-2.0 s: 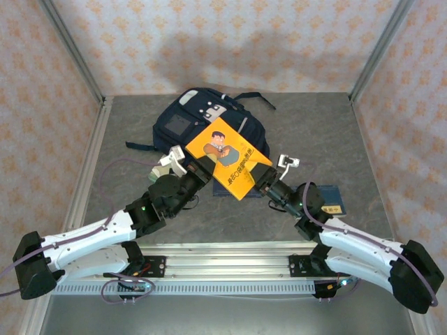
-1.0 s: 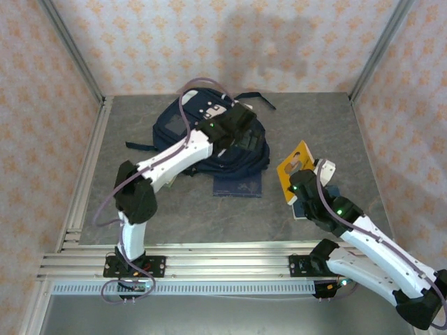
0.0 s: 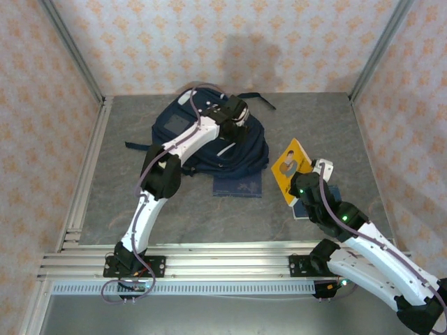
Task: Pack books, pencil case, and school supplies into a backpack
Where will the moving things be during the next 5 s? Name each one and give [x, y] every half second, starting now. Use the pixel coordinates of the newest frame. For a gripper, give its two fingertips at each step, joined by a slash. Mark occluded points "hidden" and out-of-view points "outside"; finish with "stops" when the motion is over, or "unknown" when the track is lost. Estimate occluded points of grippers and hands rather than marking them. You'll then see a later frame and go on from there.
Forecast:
yellow cartoon book: [292, 172] [276, 162] [258, 151] [231, 143] hidden hidden hidden hidden hidden hidden hidden
teal-blue book with yellow label: [318, 202] [318, 202] [318, 202] [318, 202] [318, 202] [318, 202] [318, 202] [318, 202] [317, 202] [311, 193] [286, 191]
left gripper: [241, 140]/[238, 142] [236, 126]/[234, 129] [231, 111]/[229, 114] [228, 105]/[227, 109] [223, 102]/[222, 105] [225, 100]/[224, 104] [228, 99]/[227, 104] [225, 107]/[223, 117] [236, 160]/[234, 167] [227, 177]/[226, 182] [220, 181]/[218, 186]
right gripper: [291, 178]/[294, 177] [279, 166]/[281, 168] [265, 154]/[267, 157] [240, 146]/[242, 149] [218, 144]/[219, 147] [230, 144]/[231, 150] [250, 145]/[252, 153] [274, 156]/[273, 165] [304, 175]/[304, 181] [308, 173]/[308, 178] [282, 174]/[283, 179]

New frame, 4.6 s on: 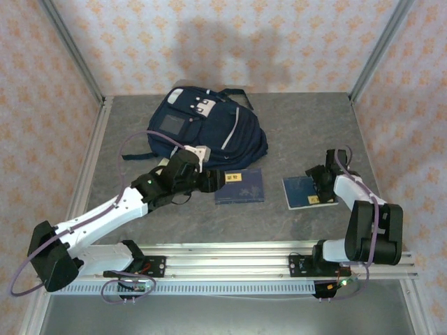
teal-blue book with yellow label: [309, 191] [280, 191] [264, 193] [249, 195] stops
navy book with yellow label: [239, 186] [230, 186] [215, 185] [200, 184] stops
left gripper: [224, 178]/[223, 184] [219, 181]/[217, 187] [218, 186]/[216, 191] [217, 190]/[215, 195] [221, 194]/[220, 200] [226, 199]/[225, 205] [232, 198]/[230, 204] stops
right gripper: [307, 171]/[307, 176] [276, 174]/[277, 179] [264, 178]/[264, 183] [251, 181]/[251, 186] [255, 182]/[255, 189] [258, 184]/[258, 192] [256, 184]/[255, 193] [256, 183]/[256, 192] [258, 183]/[258, 192] [261, 185]/[262, 194] [262, 187]/[263, 195]

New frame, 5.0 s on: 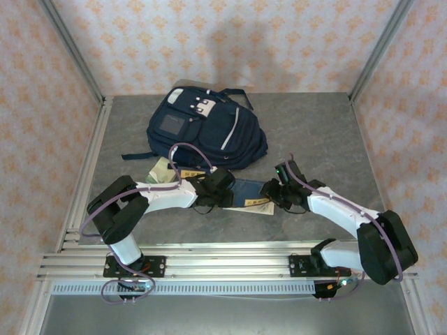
teal-blue book with yellow label: [248, 196] [251, 196] [262, 176] [252, 190] [244, 198] [240, 196] [234, 172] [222, 155] [220, 149] stops
left gripper: [233, 197]/[232, 202] [231, 196]/[230, 202] [224, 177]/[220, 188] [229, 189]/[227, 185] [233, 197]/[232, 185] [234, 197]/[232, 192] [229, 176]/[227, 176] [217, 158]/[216, 161] [214, 152]/[213, 155] stops
right gripper: [262, 187]/[263, 195] [269, 191]/[270, 195] [267, 174]/[270, 172] [261, 182]/[263, 179] [257, 187]/[260, 181] [256, 188]/[263, 173] [267, 169]/[279, 158] [265, 158]/[273, 162] [250, 158]/[250, 171] [246, 160]/[247, 173] [242, 161]/[244, 174]

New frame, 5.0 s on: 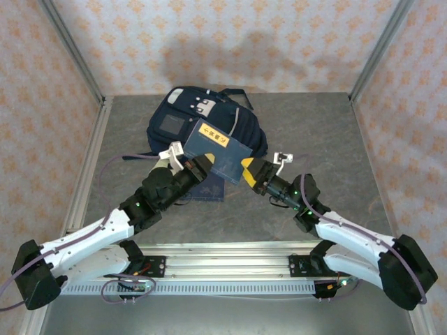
teal-blue book with yellow label: [217, 151] [223, 152] [238, 153] [285, 157] [296, 163] [294, 162] [285, 157] [266, 146] [244, 137] [222, 135] hidden
left gripper: [213, 154]/[212, 157] [218, 154]/[217, 158] [225, 150]/[224, 158] [244, 138]/[235, 151] [252, 136]/[242, 141] [249, 136]/[243, 139] [243, 130]/[240, 133] [232, 117]/[230, 120] [223, 105]/[222, 108] [217, 99]/[216, 103] [216, 97]/[215, 101]
right gripper: [242, 161]/[244, 174] [240, 161]/[242, 169] [248, 162]/[250, 165] [287, 167]/[289, 168] [297, 173]/[299, 174] [295, 171]/[297, 172] [286, 165]/[289, 166] [268, 150]/[271, 153] [249, 139]/[251, 143] [225, 141]/[227, 145] [215, 141]/[217, 145]

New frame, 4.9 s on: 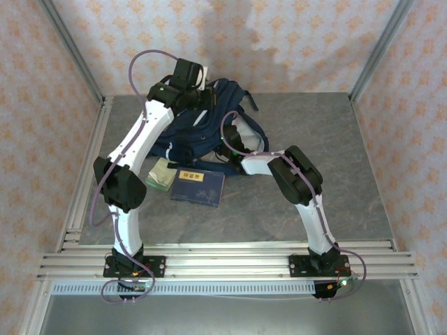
navy book with yellow label: [198, 187] [198, 187] [198, 187] [198, 187] [198, 187] [199, 188] [213, 191] [217, 193] stops
small green book: [162, 174] [162, 174] [162, 174] [162, 175] [163, 176] [164, 176] [176, 185] [179, 189] [179, 190] [179, 192] [177, 202]
left gripper: [215, 97]/[214, 100] [219, 98]/[218, 102] [209, 108]/[209, 116] [194, 124]/[195, 135] [184, 146]/[183, 154] [173, 167]/[171, 173] [183, 191]/[180, 195] [179, 190]/[176, 194] [180, 167]/[177, 171] [180, 164]/[177, 169] [172, 180]/[170, 184]
right gripper: [212, 142]/[214, 145] [228, 140]/[227, 147] [240, 146]/[238, 153] [240, 157]/[237, 164] [227, 171]/[225, 179] [214, 185]/[213, 193] [208, 192]/[208, 199] [201, 186]/[201, 194] stops

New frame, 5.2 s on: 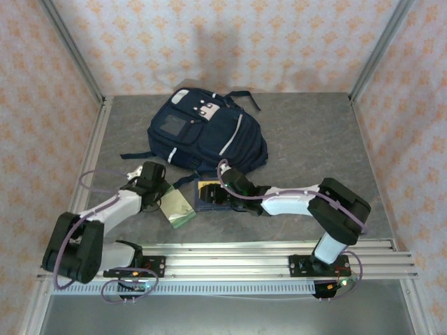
small green book: [175, 207] [175, 207] [174, 205] [172, 201] [169, 197] [171, 200] [176, 207] [180, 209] [182, 212] stops
left gripper: [169, 186]/[166, 191] [165, 189]/[162, 194] [164, 185]/[161, 190] [165, 181]/[162, 185] [165, 176]/[163, 180] [166, 179]/[163, 184] [168, 188]/[165, 192] [170, 193]/[167, 197] [172, 197]/[169, 201] stops
right gripper: [200, 189]/[200, 197] [186, 204]/[188, 213] [188, 210]/[190, 219] [196, 199]/[197, 208] [204, 189]/[205, 198] [215, 182]/[215, 191] [220, 183]/[222, 192] [204, 191]/[212, 202] [191, 198]/[203, 211] [191, 200]/[201, 211] [177, 195]/[190, 208]

